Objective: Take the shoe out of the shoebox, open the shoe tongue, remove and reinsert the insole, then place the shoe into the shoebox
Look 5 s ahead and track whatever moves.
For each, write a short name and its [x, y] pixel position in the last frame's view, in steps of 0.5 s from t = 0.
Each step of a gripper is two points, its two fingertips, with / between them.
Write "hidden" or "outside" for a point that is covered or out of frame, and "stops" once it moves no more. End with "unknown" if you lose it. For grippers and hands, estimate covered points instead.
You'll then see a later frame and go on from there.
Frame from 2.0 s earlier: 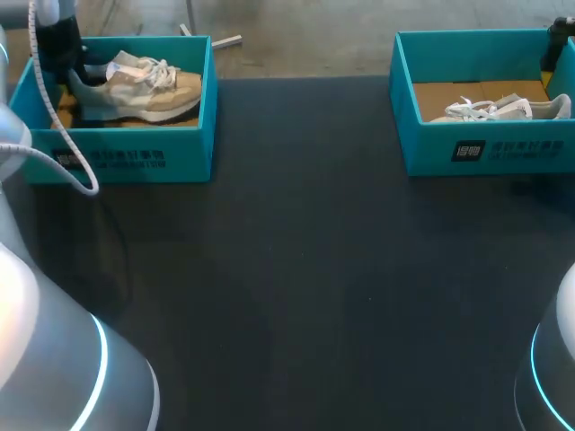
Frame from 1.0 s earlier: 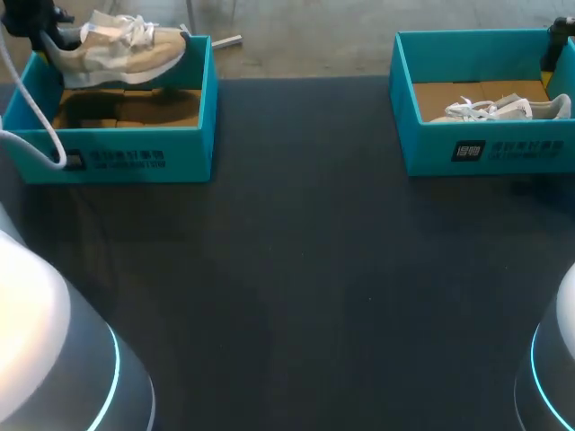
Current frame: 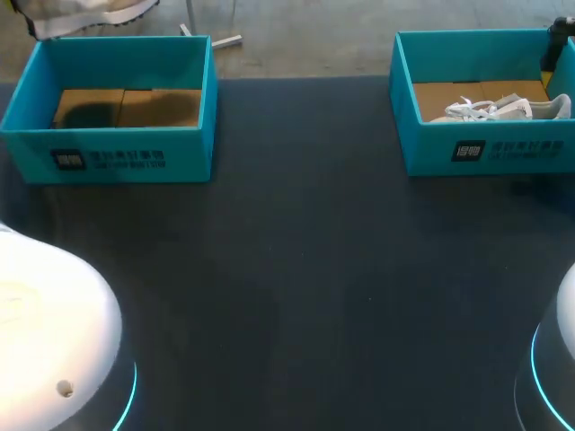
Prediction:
beige sneaker: [87, 4] [89, 9] [96, 32] [106, 67] [122, 104] [149, 138] [180, 160] [215, 188] [236, 207] [244, 219] [261, 242]
robot's left gripper: [23, 7]/[15, 8] [16, 6]/[7, 7] [17, 51]/[6, 52] [11, 70]/outside [25, 121]/[13, 121] [57, 157]/[45, 157] [84, 170]/[73, 169] [115, 187]/[104, 186] [142, 210]/[131, 209] [146, 219]/[135, 218] [163, 240]/[153, 238]

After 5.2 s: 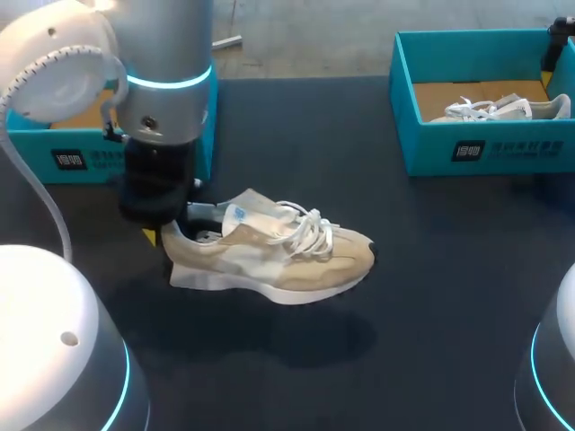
beige sneaker: [268, 251] [279, 260] [286, 262] [294, 266] [304, 274] [311, 275] [320, 281] [327, 289] [331, 295] stops
robot's left gripper: [169, 244]/[159, 242] [181, 254]/[170, 252] [198, 259]/[188, 257] [200, 260]/[190, 258] [213, 267]/[203, 265] [221, 269]/[211, 268] [234, 279]/[225, 278] [247, 288]/[238, 287] [249, 290]/[240, 288] [265, 292]/[229, 285] [271, 283]/[219, 279]

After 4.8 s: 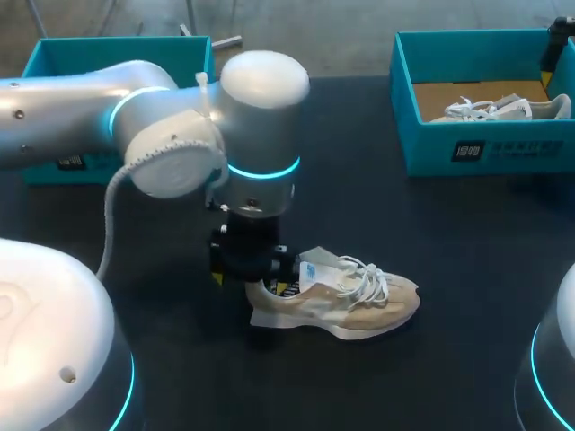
robot's left gripper: [274, 288]/[224, 282] [256, 273]/[200, 279] [216, 266]/[161, 285] [212, 266]/[158, 292] [200, 241]/[154, 278] [193, 243]/[162, 284] [191, 247]/[168, 291] [190, 248]/[171, 289] [197, 260]/[179, 300] [211, 272]/[194, 309] [219, 274]/[202, 310]

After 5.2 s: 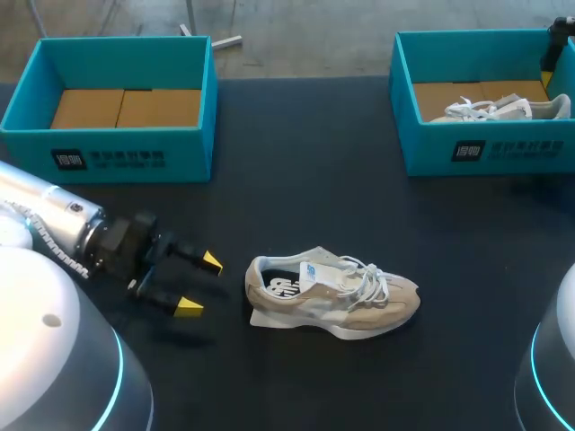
robot's left gripper: [219, 273]/[202, 309] [226, 272]/[212, 308] [232, 267]/[222, 303] [235, 267]/[225, 302] [247, 271]/[237, 306] [255, 269]/[247, 305] [261, 272]/[253, 307] [267, 275]/[259, 311] [271, 275]/[264, 312] [275, 278]/[267, 315] [275, 274]/[270, 311]

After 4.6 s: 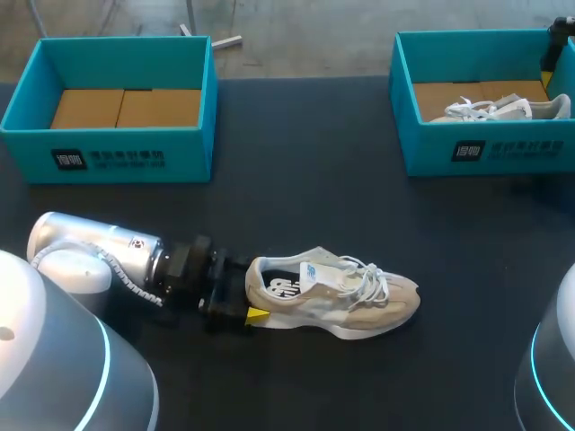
robot's right gripper: [547, 86]/outside [547, 86]/outside [547, 86]/outside [547, 86]/outside [547, 86]/outside [547, 86]/outside [547, 86]/outside [547, 86]/outside [537, 86]/outside stops

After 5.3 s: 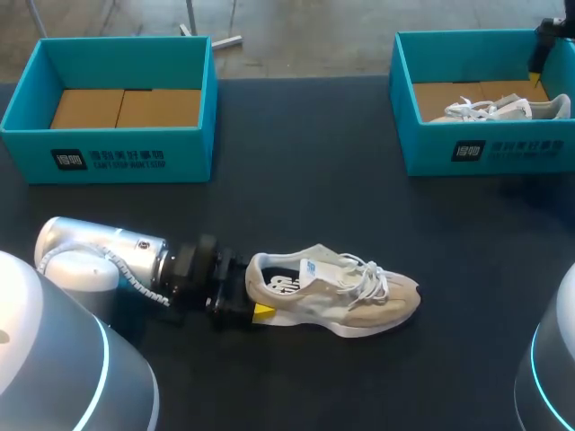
robot's right gripper: [535, 87]/outside [535, 87]/outside [535, 87]/outside [521, 91]/[573, 97] [489, 110]/[543, 118] [459, 132]/[511, 144] [460, 134]/[512, 146] [409, 169]/[462, 180] [363, 217]/[414, 234] [363, 220]/[412, 237] [336, 233]/[387, 247]

